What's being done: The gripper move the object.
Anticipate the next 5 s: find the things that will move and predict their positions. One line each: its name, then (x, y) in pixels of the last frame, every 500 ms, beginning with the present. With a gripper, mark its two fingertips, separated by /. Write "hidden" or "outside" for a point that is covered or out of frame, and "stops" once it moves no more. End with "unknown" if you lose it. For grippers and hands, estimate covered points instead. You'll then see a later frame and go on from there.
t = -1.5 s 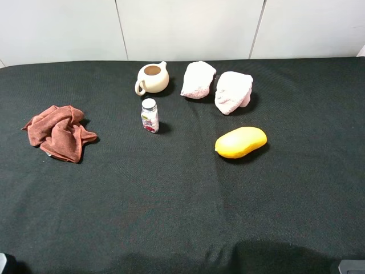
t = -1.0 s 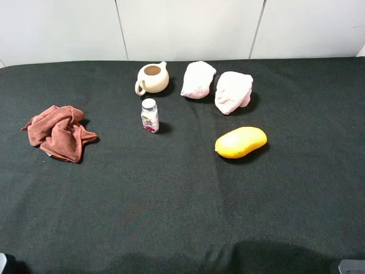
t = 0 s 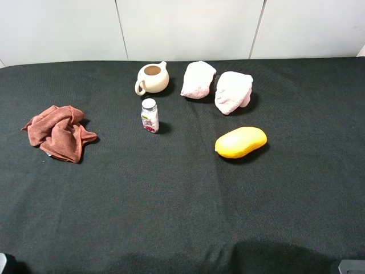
black robot gripper: outside outside outside outside outside outside (0, 103)/(10, 106) (0, 98)/(26, 102) (2, 103)/(38, 109) (8, 110)/(48, 117) (20, 118)/(57, 125)

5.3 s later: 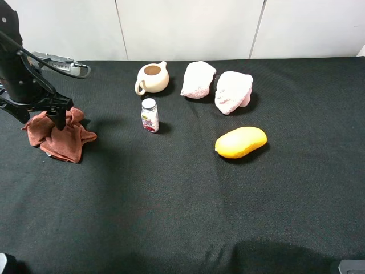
reddish-brown cloth: (59, 134) (59, 135) (59, 135) (59, 135) (60, 134) (61, 133) (61, 128) (53, 101) (48, 81) (52, 69) (95, 54)
black robot gripper: (26, 123)/(62, 130) (31, 127)/(67, 134) (37, 133)/(73, 140) (40, 135)/(73, 142) (44, 135)/(70, 141) (49, 135)/(65, 139) (52, 131)/(59, 132) (41, 101)/(49, 104) (34, 79)/(43, 82) (38, 66)/(47, 69) (82, 51)/(91, 54)

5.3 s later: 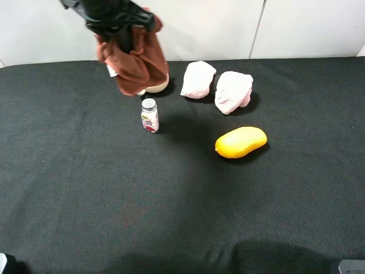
reddish-brown cloth: (133, 53) (177, 70) (210, 85) (232, 107) (242, 133) (253, 158) (258, 174) (259, 181) (258, 181) (256, 182) (255, 182)
black robot gripper: (121, 49)/(129, 53) (168, 65)/(174, 69) (201, 81)/(206, 86) (221, 104)/(226, 109) (231, 128)/(235, 134) (241, 153)/(245, 159) (247, 169)/(251, 174) (248, 176)/(252, 182) (246, 177)/(250, 182) (244, 177)/(248, 183) (243, 178)/(247, 183)

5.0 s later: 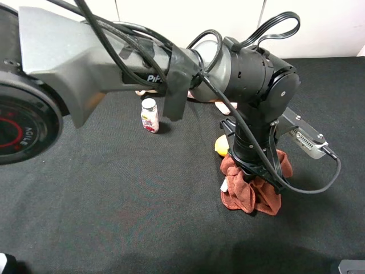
black robot gripper: (244, 178)/(248, 183) (241, 180)/(245, 185) (236, 178)/(245, 189) (226, 171)/(247, 196) (235, 151)/(264, 181) (251, 117)/(286, 151) (250, 79)/(290, 112) (205, 41)/(245, 63) (129, 1)/(166, 9) (81, 15)/(119, 21) (43, 54)/(81, 61)

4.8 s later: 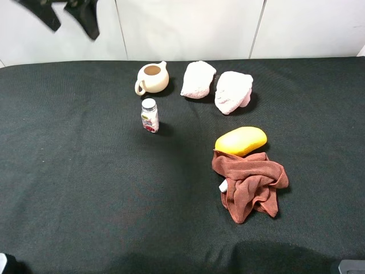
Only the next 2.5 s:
black robot gripper: (55, 31)/(95, 39) (17, 103)/(53, 107) outside outside outside outside

